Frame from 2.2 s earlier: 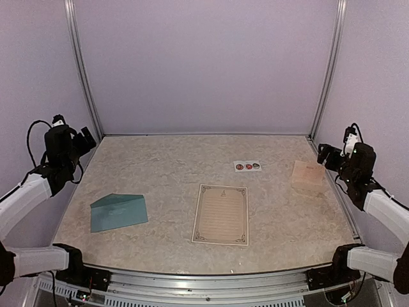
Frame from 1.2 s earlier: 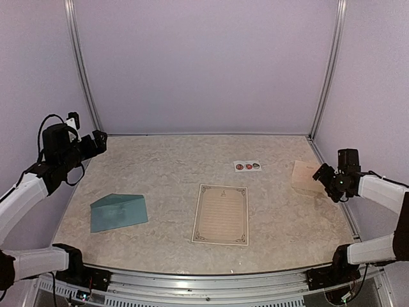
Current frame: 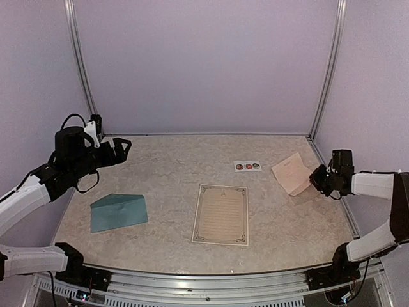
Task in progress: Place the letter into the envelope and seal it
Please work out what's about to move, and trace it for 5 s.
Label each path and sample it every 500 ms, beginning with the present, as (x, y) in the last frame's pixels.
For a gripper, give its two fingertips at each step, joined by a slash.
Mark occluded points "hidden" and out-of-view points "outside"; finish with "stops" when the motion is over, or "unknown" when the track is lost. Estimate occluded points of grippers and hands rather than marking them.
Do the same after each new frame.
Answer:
tri-fold cream letter: (293, 175) (245, 169) (213, 166) (208, 167) (203, 169) (196, 164) (191, 166) (193, 163) (196, 161) (200, 167) (199, 170)
robot's left gripper: (109, 148)/(130, 143) (164, 165)/(180, 162) (172, 166)/(185, 163) (182, 166)/(183, 166) (181, 168)/(182, 168) (178, 163)/(178, 163) (179, 163)/(179, 163) (179, 164)/(180, 164) (152, 151)/(156, 148) (181, 166)/(184, 167) (191, 169)/(192, 170)
robot's right gripper: (310, 179)/(311, 180) (256, 157)/(257, 157) (237, 153)/(237, 153) (234, 155)/(234, 155) (255, 138)/(264, 141) (230, 169)/(236, 168) (218, 170)/(217, 165) (208, 166)/(208, 166) (208, 164)/(208, 164) (207, 168)/(207, 168) (203, 177)/(203, 177)

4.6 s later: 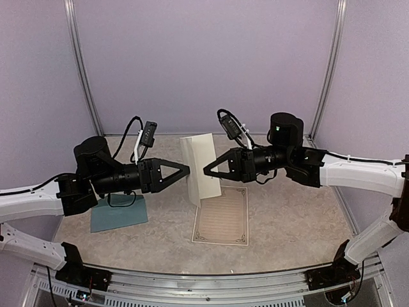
tri-fold cream letter: (201, 168) (198, 171) (194, 169) (203, 163) (211, 163) (215, 168) (218, 168) (214, 170) (202, 187) (206, 204) (212, 205)
teal envelope: (119, 212) (119, 212) (119, 212) (119, 212) (119, 212) (128, 209) (170, 209) (187, 213) (187, 214) (192, 219) (197, 224)
robot's left gripper: (185, 168)/(188, 169) (191, 168)/(191, 168) (186, 164)/(186, 164) (180, 167)/(184, 165) (129, 201)/(144, 188) (131, 203)/(150, 196) (180, 209)/(196, 216) (167, 186)/(183, 188) (158, 205)/(175, 202) (168, 230)/(185, 230) (159, 216)/(175, 210)
robot's right gripper: (205, 171)/(205, 171) (203, 176)/(202, 175) (216, 165)/(212, 160) (201, 163)/(201, 163) (216, 165)/(216, 165) (218, 168)/(218, 168) (222, 168)/(222, 168) (215, 169)/(215, 169) (197, 190)/(197, 190) (212, 211)/(212, 211) (217, 206)/(218, 206)

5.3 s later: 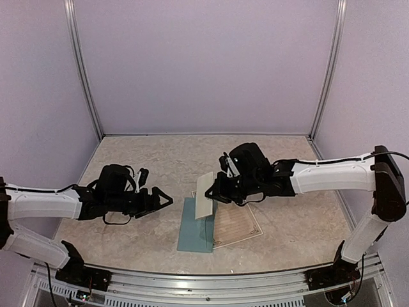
tri-fold cream letter: (204, 196) (210, 214) (215, 218) (215, 224) (213, 224) (210, 223) (210, 223) (207, 224) (204, 224) hidden hidden
robot's left gripper: (156, 208)/(172, 201) (162, 216)/(174, 212) (175, 221)/(185, 218) (180, 224)/(188, 222) (182, 225)/(189, 223) (183, 225)/(190, 223) (180, 219)/(188, 217) (180, 224)/(188, 222) (181, 224)/(188, 222) (180, 223)/(188, 221) (177, 213)/(185, 211)
robot's right gripper: (206, 195)/(207, 195) (212, 211)/(212, 212) (218, 215)/(219, 215) (221, 223)/(222, 224) (214, 223)/(215, 223) (208, 221)/(213, 222) (211, 215)/(222, 216) (207, 220)/(218, 220) (199, 222)/(209, 223) (197, 221)/(208, 221) (200, 209)/(212, 209)

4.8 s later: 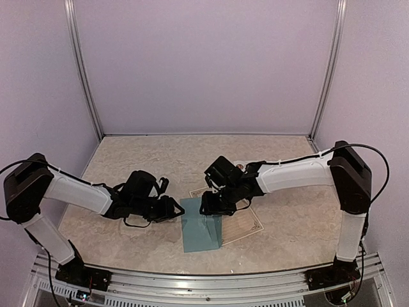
teal envelope: (201, 224) (203, 224) (201, 223) (193, 225) (181, 230) stops
lined sheet with ornate border: (225, 212) (225, 212) (221, 209) (209, 208) (194, 210) (194, 210) (200, 209) (219, 214) (230, 219) stops
robot's left gripper: (176, 214)/(184, 212) (180, 216)/(188, 213) (182, 216)/(189, 213) (166, 211)/(175, 208) (144, 198)/(154, 193) (162, 197)/(174, 193) (176, 193)/(188, 190) (217, 201)/(230, 199) (224, 216)/(236, 216) (222, 222)/(234, 222) (222, 223)/(234, 223)
robot's right gripper: (201, 211)/(212, 212) (201, 212)/(212, 212) (195, 211)/(205, 211) (178, 214)/(188, 214) (167, 207)/(180, 206) (203, 200)/(211, 200) (211, 207)/(219, 207) (230, 216)/(238, 217) (253, 213)/(266, 217) (261, 221)/(273, 226) (247, 216)/(259, 223)

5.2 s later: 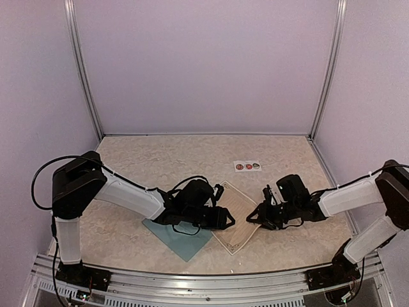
lined sheet with ornate border: (230, 217) (238, 191) (219, 184) (196, 184) (192, 188) (188, 188) (184, 169) (182, 162) (177, 164) (178, 173) (178, 178)
robot's left gripper: (222, 223)/(234, 223) (212, 205)/(226, 204) (170, 159)/(185, 159) (159, 162)/(165, 170) (155, 167)/(158, 176) (154, 175)/(154, 175) (143, 166)/(143, 166) (142, 162)/(142, 162) (153, 163)/(153, 163) (167, 171)/(167, 171) (176, 176)/(176, 176)
robot's right gripper: (247, 219)/(253, 222) (254, 196)/(254, 196) (229, 168)/(229, 168) (215, 183)/(215, 182) (220, 187)/(219, 187) (220, 187)/(219, 186) (222, 185)/(224, 182) (215, 170)/(215, 169) (193, 175)/(193, 175) (180, 184)/(185, 183) (172, 189)/(181, 187)

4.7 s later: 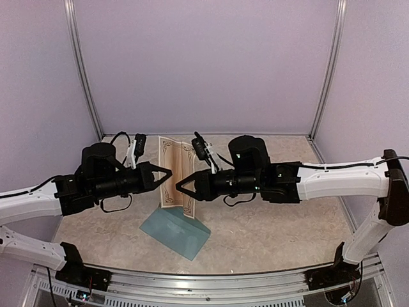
lined sheet with ornate border: (178, 175) (178, 179) (179, 180) (180, 181) (180, 184) (180, 187) (179, 180) (176, 177) (174, 181) (174, 183) (175, 187)
robot's left gripper: (171, 173)/(171, 173) (177, 176)/(177, 176) (179, 179)/(179, 179) (181, 180)/(181, 180) (182, 182)/(183, 181) (180, 184)/(187, 179) (154, 174)/(165, 165) (162, 176)/(162, 170) (167, 180)/(166, 179) (166, 180)/(165, 179) (167, 184)/(166, 184)
robot's right gripper: (176, 187)/(183, 185) (170, 190)/(180, 187) (167, 195)/(182, 191) (164, 201)/(182, 196) (173, 196)/(181, 195) (178, 196)/(179, 196) (191, 197)/(191, 197) (184, 192)/(184, 191) (189, 195)/(188, 189) (205, 180)/(206, 176) (199, 183)/(199, 183)

